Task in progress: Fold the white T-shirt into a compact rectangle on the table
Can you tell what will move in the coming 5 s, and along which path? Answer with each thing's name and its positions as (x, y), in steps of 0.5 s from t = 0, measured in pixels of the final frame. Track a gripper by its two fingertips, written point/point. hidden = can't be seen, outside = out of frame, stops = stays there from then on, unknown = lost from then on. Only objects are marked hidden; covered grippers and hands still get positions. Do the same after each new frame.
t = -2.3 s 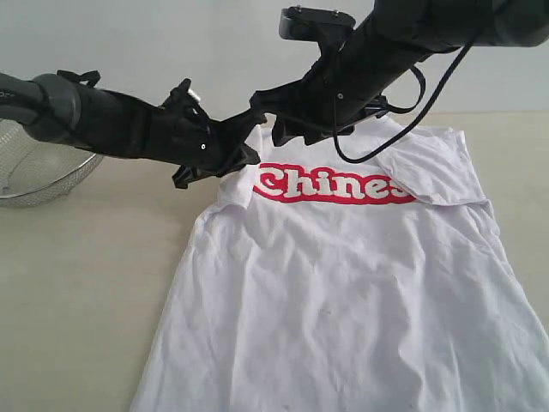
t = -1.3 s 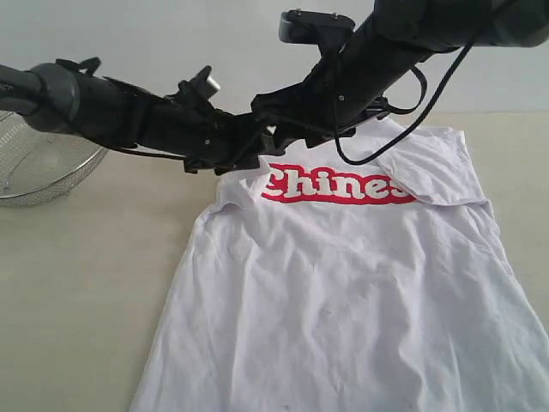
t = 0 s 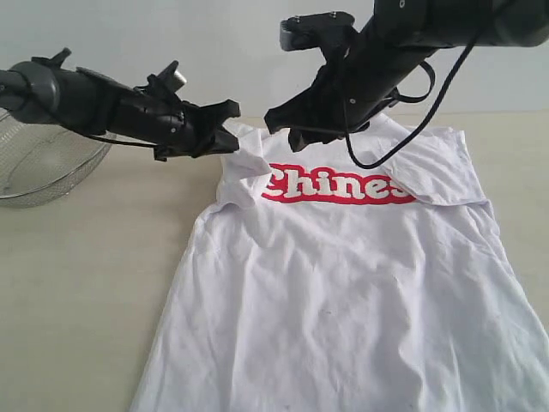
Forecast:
robot's left gripper: (234, 146)/(237, 144) (193, 88)/(196, 86) (94, 89)/(98, 87) (7, 110)/(11, 109) outside outside outside outside/(0, 150) (51, 164)/(54, 162) (72, 171)/(74, 170) (85, 158)/(88, 157)
robot's right gripper: (289, 144)/(318, 139) (271, 138)/(296, 131) (249, 160)/(272, 155) (247, 165)/(270, 161) (246, 167)/(269, 163) (246, 167)/(269, 163) (246, 167)/(269, 163) (246, 168)/(269, 164) (247, 163)/(270, 159) (247, 161)/(270, 157) (252, 131)/(274, 123)

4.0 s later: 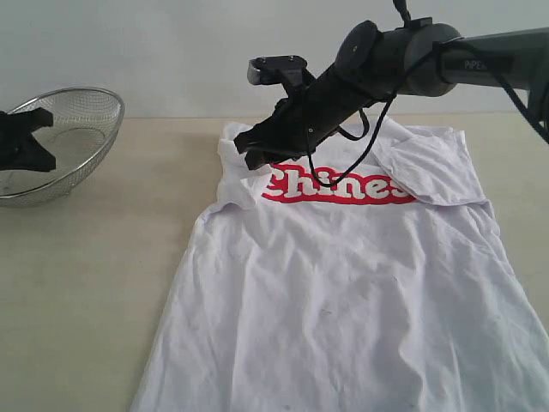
robot's left gripper: (51, 164)/(54, 162) (72, 171)/(74, 170) (85, 158)/(88, 157) (84, 93)/(86, 91) (86, 94)/(88, 92) (86, 93)/(88, 92) (86, 93)/(88, 92) (86, 93)/(88, 92) (86, 93)/(88, 92) (142, 100)/(144, 98) (237, 157)/(239, 156)
robot's right gripper: (247, 163)/(270, 159) (247, 161)/(270, 157) (252, 131)/(274, 123) (228, 148)/(248, 137) (229, 162)/(248, 149) (234, 172)/(259, 153) (252, 153)/(252, 152) (283, 143)/(283, 143) (272, 157)/(305, 148) (282, 140)/(288, 139) (327, 140)/(327, 140)

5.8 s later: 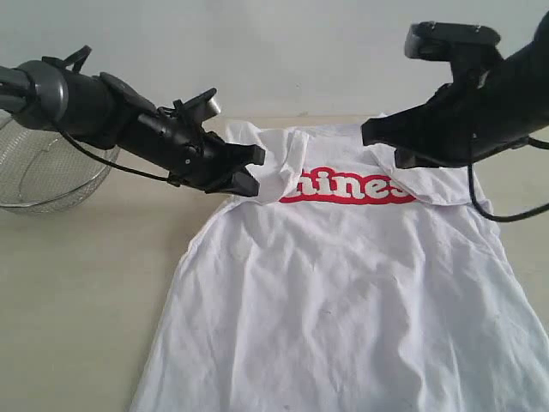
white T-shirt with red logo: (345, 282) (345, 282) (345, 282) (345, 282) (345, 282) (345, 282) (345, 282) (345, 282) (341, 282) (333, 282) (333, 282)
robot's left gripper: (254, 190)/(257, 190) (252, 189)/(254, 188) (248, 198)/(251, 198) (234, 200)/(236, 200) (215, 199)/(218, 199) (237, 155)/(240, 154) (263, 176)/(265, 175) (246, 190)/(249, 190) (232, 189)/(234, 189) (216, 183)/(219, 183) (202, 181)/(204, 181)
robot's right gripper: (397, 162)/(397, 162) (411, 163)/(411, 163) (408, 163)/(409, 163) stops

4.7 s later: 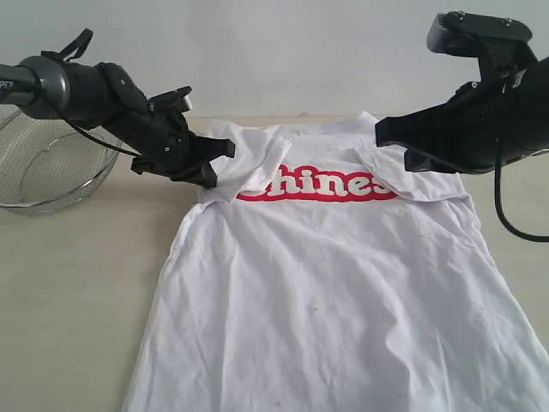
robot's left gripper: (212, 182)/(215, 182) (195, 180)/(198, 180) (206, 160)/(208, 159) (201, 200)/(204, 200) (200, 141)/(203, 141) (248, 190)/(251, 189) (264, 192)/(267, 192) (227, 146)/(229, 146) (215, 152)/(217, 152) (213, 151)/(215, 150) (210, 143)/(212, 143)

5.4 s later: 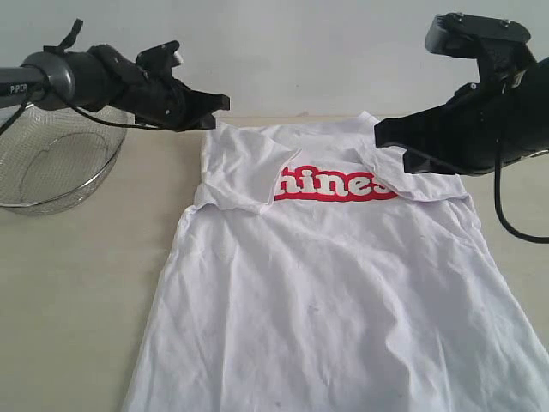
robot's left gripper: (211, 123)/(213, 122) (208, 138)/(210, 137) (207, 115)/(209, 115) (208, 136)/(210, 135) (207, 123)/(209, 122) (189, 94)/(191, 93) (178, 73)/(180, 72) (173, 196)/(175, 195) (176, 278)/(178, 276) (141, 341)/(143, 339) (79, 383)/(82, 382)
robot's right gripper: (405, 165)/(405, 165) (404, 164)/(404, 165) (404, 164)/(404, 165) (404, 164)/(404, 165) (404, 164)/(404, 164) (409, 145)/(410, 146) (522, 148)/(522, 148) (478, 197)/(478, 197) (475, 252)/(475, 252) (485, 315)/(519, 333) (526, 380)/outside

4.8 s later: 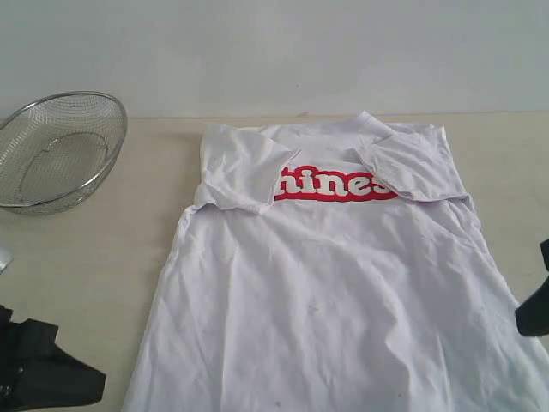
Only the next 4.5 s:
robot's left gripper: (104, 386)/(107, 385) outside outside outside/(122, 403) outside/(125, 395) outside/(127, 388) outside/(128, 387) outside/(128, 387) outside/(123, 403) outside
robot's right gripper: (512, 322)/outside (527, 380)/outside (539, 386)/outside outside outside outside outside outside outside outside

